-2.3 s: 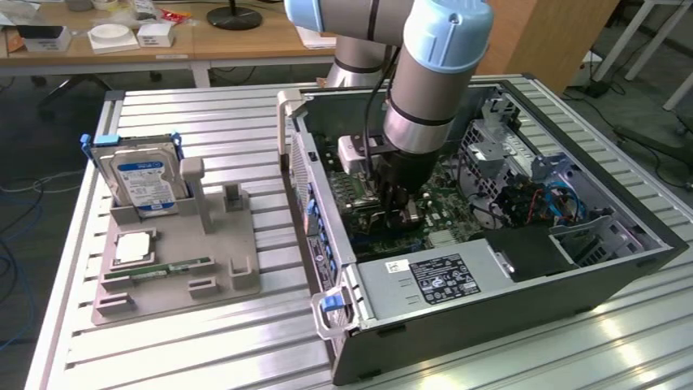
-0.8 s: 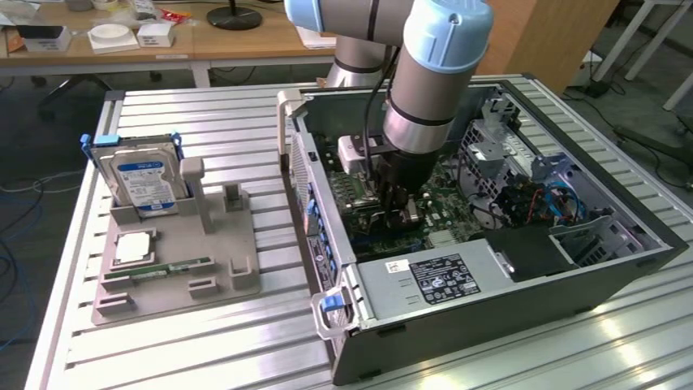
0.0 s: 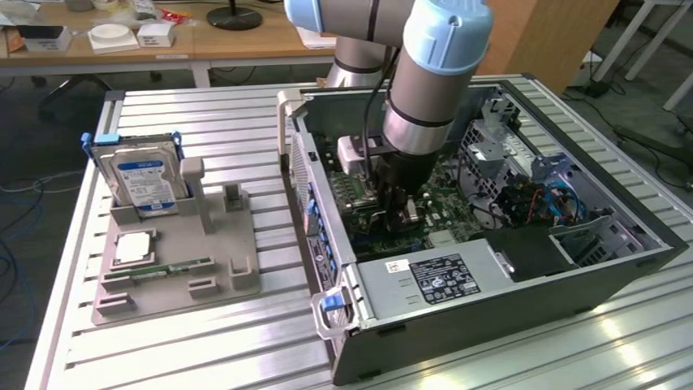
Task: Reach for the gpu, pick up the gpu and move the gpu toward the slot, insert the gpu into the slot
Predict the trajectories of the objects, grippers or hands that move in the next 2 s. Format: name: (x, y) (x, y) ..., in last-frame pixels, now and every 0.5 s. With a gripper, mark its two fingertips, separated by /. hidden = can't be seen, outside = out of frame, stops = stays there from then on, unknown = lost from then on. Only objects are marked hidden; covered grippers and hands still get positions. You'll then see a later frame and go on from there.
gripper: (380, 219)/(386, 235) (382, 213)/(388, 229) (384, 205)/(391, 221) (385, 202)/(392, 218) (388, 208)/(389, 213)

